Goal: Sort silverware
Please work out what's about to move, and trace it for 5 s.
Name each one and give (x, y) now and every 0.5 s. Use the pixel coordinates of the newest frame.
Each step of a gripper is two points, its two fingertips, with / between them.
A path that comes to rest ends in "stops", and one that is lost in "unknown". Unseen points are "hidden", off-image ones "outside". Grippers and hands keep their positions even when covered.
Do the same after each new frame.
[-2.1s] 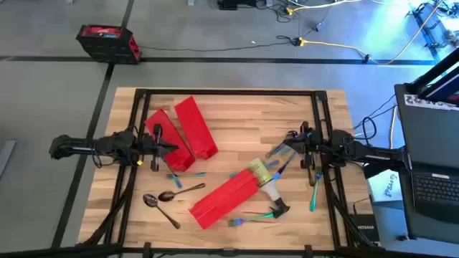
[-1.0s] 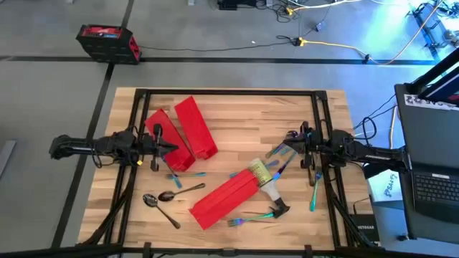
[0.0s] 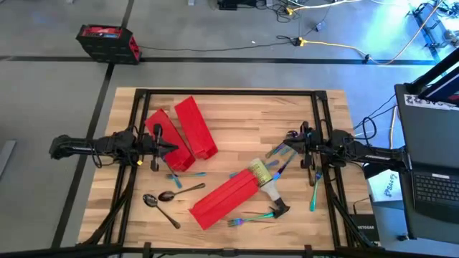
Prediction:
robot's right gripper: (283, 142)/(283, 142) (283, 142)/(283, 142) (291, 127)/(291, 127) (278, 122)/(278, 122) (253, 125)/(253, 125) (224, 138)/(224, 138) (214, 161)/(212, 155) (224, 182)/(221, 174) (232, 194)/(229, 185) (237, 199)/(234, 192) (239, 197)/(238, 195)

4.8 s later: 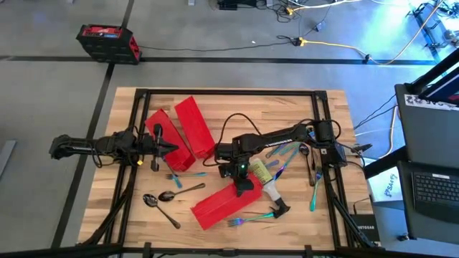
red plastic bin: (227, 201) (226, 201) (222, 201) (223, 177) (226, 130) (237, 106) stops
robot's right gripper: (238, 197)/(236, 193) (239, 197)/(238, 197) (236, 198)/(236, 198) (237, 175)/(237, 175) (241, 133)/(241, 133) (247, 112)/(247, 112) (247, 115)/(247, 115) (248, 114)/(248, 114) (247, 116)/(247, 116) (248, 115)/(248, 115) (247, 115)/(248, 110)

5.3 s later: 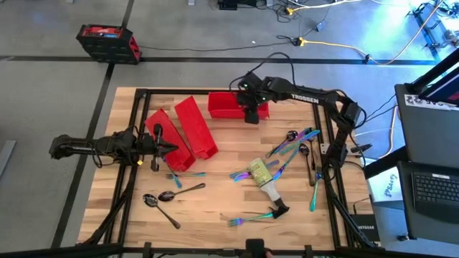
red plastic bin: (196, 128) (196, 128) (195, 127) (194, 125) (193, 125) (193, 125) (192, 125) (185, 120) (184, 108) (195, 97) (212, 101)
robot's right gripper: (242, 111)/(243, 104) (219, 143)/(221, 138) (216, 150)/(219, 148) (208, 144)/(215, 142) (205, 140)/(214, 139) (193, 137)/(201, 135) (196, 138)/(197, 138) (194, 131)/(194, 131) (194, 123)/(194, 123) (202, 109)/(202, 109) (229, 115)/(229, 115)

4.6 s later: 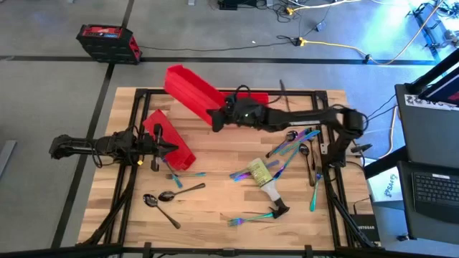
red plastic bin: (197, 95) (216, 103) (229, 125) (235, 129) (241, 133) (240, 134) stops
robot's right gripper: (207, 109)/(207, 109) (237, 117)/(237, 117) (254, 136)/(254, 136) (258, 145)/(258, 145) (262, 144)/(262, 144) (256, 145)/(256, 145) stops

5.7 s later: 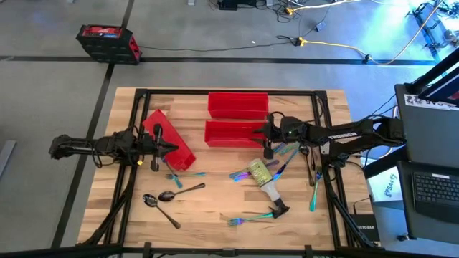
robot's right gripper: (249, 138)/(249, 133) (247, 137)/(247, 132) (247, 137)/(247, 132) (246, 135)/(247, 129) (245, 132)/(246, 127) (241, 130)/(241, 125) (227, 141)/(226, 135) (224, 143)/(223, 137) stops

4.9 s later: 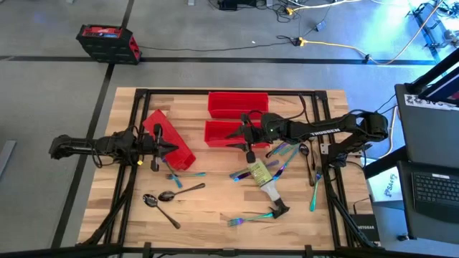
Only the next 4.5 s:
robot's right gripper: (225, 145)/(224, 139) (225, 145)/(224, 139) (225, 145)/(224, 139) (225, 145)/(224, 139) (225, 145)/(224, 139) (225, 145)/(224, 139) (225, 145)/(224, 139) (223, 149)/(222, 144) (202, 155)/(203, 147) (188, 158)/(195, 153)

